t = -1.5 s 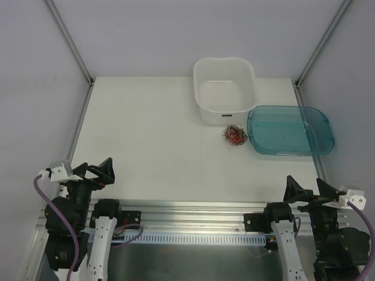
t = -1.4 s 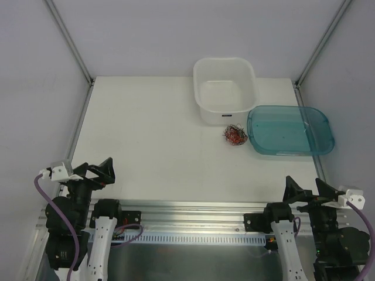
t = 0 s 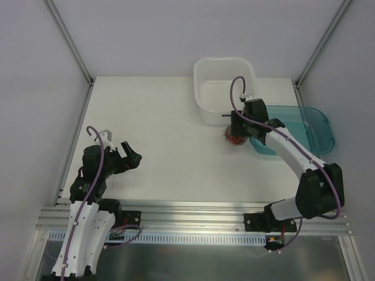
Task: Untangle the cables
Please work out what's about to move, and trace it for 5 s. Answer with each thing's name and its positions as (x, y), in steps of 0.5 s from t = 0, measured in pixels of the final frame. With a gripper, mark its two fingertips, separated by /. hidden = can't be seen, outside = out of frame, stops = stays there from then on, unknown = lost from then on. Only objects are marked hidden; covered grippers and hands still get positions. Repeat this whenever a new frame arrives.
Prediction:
thin red cable: (236, 136) (216, 148) (197, 160) (188, 164) (189, 163) (189, 163) (196, 154) (196, 154) (192, 156) (190, 157) (192, 154)
thin black cable: (235, 134) (216, 146) (196, 157) (187, 161) (189, 160) (189, 160) (194, 151) (193, 151) (189, 155) (187, 155) (190, 152)
long dark brown cable: (235, 135) (216, 146) (196, 158) (187, 162) (188, 161) (188, 161) (192, 152) (190, 153) (185, 158) stops
robot's left gripper: (122, 160)/(140, 156) (124, 161)/(142, 156) (126, 159)/(144, 155) (137, 162)/(153, 158) (166, 161)/(183, 161) (178, 158)/(186, 157) (177, 153)/(177, 153) (163, 140)/(164, 139) (159, 166)/(160, 166) (160, 165)/(160, 165) (149, 163)/(150, 163)
robot's right gripper: (231, 131)/(244, 131) (225, 135)/(229, 136) (206, 154)/(206, 154) (188, 160)/(200, 156) (200, 161)/(211, 161) (192, 159)/(200, 159) (208, 156)/(208, 156) (228, 146)/(230, 146) (225, 159)/(240, 159) (196, 163)/(213, 160) (200, 157)/(201, 157)

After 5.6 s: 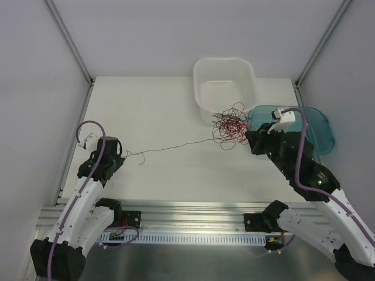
thin red cable: (234, 128) (222, 161) (223, 174) (224, 173) (223, 171) (223, 168) (230, 153) (228, 145) (219, 151) (207, 167) (206, 168)
thin black cable: (229, 123) (217, 159) (219, 170) (219, 169) (215, 166) (211, 163) (210, 150) (208, 146) (203, 152) (195, 164) (195, 164)
long dark brown cable: (210, 132) (203, 161) (209, 168) (210, 167) (207, 165) (205, 162) (195, 151) (189, 150) (186, 156) (182, 167) (182, 169)
robot's left gripper: (117, 161)/(118, 161) (122, 170)/(134, 161) (158, 163)/(174, 161) (203, 157)/(220, 165) (213, 167)/(215, 169) (186, 156)/(187, 156) (147, 145)/(148, 145) (129, 163)/(129, 163) (127, 167)/(128, 167) (143, 161)/(144, 160) (145, 165)/(146, 164)
robot's right gripper: (247, 132)/(247, 132) (224, 168)/(231, 167) (230, 165)/(243, 165) (233, 174)/(245, 177) (227, 175)/(237, 179) (238, 171)/(238, 171) (252, 152)/(252, 152) (254, 141)/(254, 141) (244, 139)/(245, 139) (215, 164)/(231, 159) (181, 165)/(193, 158)

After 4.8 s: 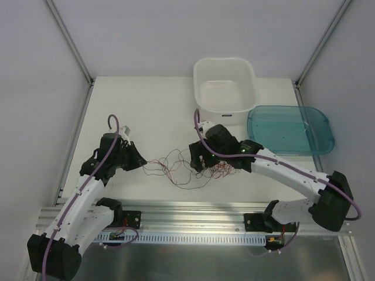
thin red cable: (206, 168) (206, 168) (204, 168) (202, 168) (201, 168) (201, 168) (201, 169) (202, 171) (193, 168) (165, 164) (147, 159)
thin black cable: (195, 164) (195, 164) (209, 150) (211, 151) (206, 160) (206, 162) (207, 162) (211, 161) (218, 158) (234, 153) (264, 156)
long dark brown cable: (182, 169) (182, 169) (181, 168) (180, 167) (180, 167) (180, 167) (181, 167) (184, 168) (177, 171) (156, 171) (141, 169)
robot's left gripper: (145, 162)/(146, 161) (144, 164)/(145, 164) (140, 155)/(140, 155) (127, 158)/(134, 156) (145, 167)/(161, 163) (176, 173)/(192, 180) (182, 174)/(187, 177) (196, 162)/(208, 166) (202, 165)/(204, 166) (160, 155)/(160, 155) (134, 154)/(135, 154)
robot's right gripper: (191, 165)/(206, 157) (186, 163)/(186, 163) (232, 124)/(232, 124) (247, 128)/(247, 128) (230, 152)/(230, 152) (226, 158)/(226, 158) (230, 152)/(230, 152) (234, 146)/(234, 146) (238, 150)/(238, 150) (270, 143)/(270, 143) (280, 141)/(280, 141)

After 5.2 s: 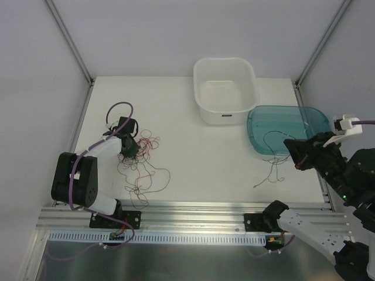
thin red cable: (144, 157) (145, 157) (145, 157) (145, 157) (145, 157) (145, 157) (145, 157) (145, 157) (145, 157) (155, 150) (177, 153)
thin black cable: (275, 159) (239, 163) (236, 133) (279, 122) (282, 119) (285, 132) (288, 140) stops
long dark brown cable: (138, 168) (138, 168) (138, 168) (138, 168) (138, 168) (138, 168) (138, 168) (138, 168) (138, 168) (157, 162) (175, 163)
robot's left gripper: (134, 154)/(135, 153) (134, 144)/(151, 137) (122, 146)/(142, 145) (116, 151)/(137, 148) (117, 151)/(138, 148) (117, 151)/(138, 148) (119, 153)/(139, 150) (120, 155)/(140, 152) (120, 155)/(140, 152) (120, 156)/(141, 152) (127, 158)/(147, 155)
robot's right gripper: (285, 139)/(285, 139) (248, 140)/(248, 140) (247, 117)/(247, 117) (291, 87)/(291, 87) (311, 88)/(311, 88) (290, 118)/(305, 127) (246, 115)/(265, 120) (176, 165)/(191, 163) (165, 177)/(167, 177) (188, 146)/(188, 146) (202, 133)/(202, 133)

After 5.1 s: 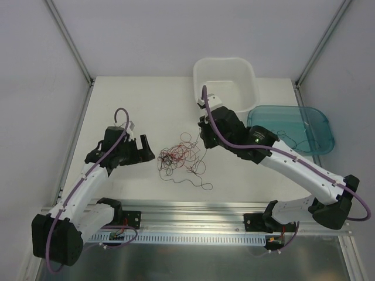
thin red cable: (183, 154) (183, 155) (182, 156) (156, 149) (141, 149) (142, 152) (145, 155) (145, 156) (146, 157) (150, 163) (149, 164)
long dark brown cable: (180, 164) (181, 164) (182, 164) (177, 152) (172, 150) (171, 160) (173, 164) (173, 166) (174, 168) (182, 169) (187, 165)
robot's left gripper: (137, 160)/(155, 156) (162, 151)/(181, 151) (171, 155)/(174, 155) (142, 147)/(143, 147) (129, 146)/(129, 146) (137, 156)/(138, 156) (142, 155)/(143, 155) (143, 155)/(144, 155) (141, 155)/(144, 154) (135, 152)/(136, 152) (129, 155)/(129, 155)
robot's right gripper: (202, 135)/(202, 135) (199, 145)/(199, 145) (200, 150)/(200, 150) (242, 140)/(242, 140) (249, 139)/(249, 139) (228, 157)/(237, 155) (175, 167)/(183, 157) (150, 171)/(155, 161) (157, 172)/(157, 172) (179, 169)/(179, 169) (209, 143)/(209, 143)

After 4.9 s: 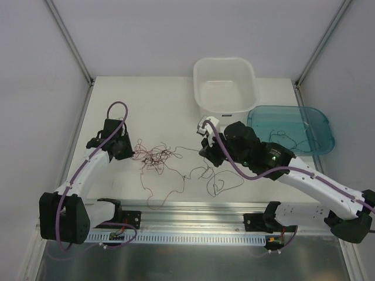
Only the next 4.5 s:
thin red cable: (151, 163) (143, 168) (143, 168) (143, 168) (143, 168) (143, 168) (143, 168) (143, 168) (141, 167) (139, 166)
long dark brown cable: (188, 166) (184, 160) (180, 165) (179, 165) (176, 166) (173, 167) (173, 167) (173, 165) (167, 149) (171, 146)
robot's left gripper: (132, 155)/(132, 155) (122, 157)/(123, 157) (121, 157)/(126, 155) (138, 147)/(156, 146) (177, 142)/(191, 150) (192, 141)/(201, 149) (198, 150)/(200, 151) (194, 150)/(194, 150) (165, 129)/(166, 130) (117, 129)/(118, 129)
robot's right gripper: (200, 152)/(200, 152) (232, 114)/(232, 114) (231, 151)/(233, 150) (218, 156)/(236, 153) (208, 169)/(223, 166) (208, 167)/(224, 164) (207, 169)/(223, 165) (203, 170)/(217, 167) (213, 167)/(213, 167) (243, 140)/(243, 140)

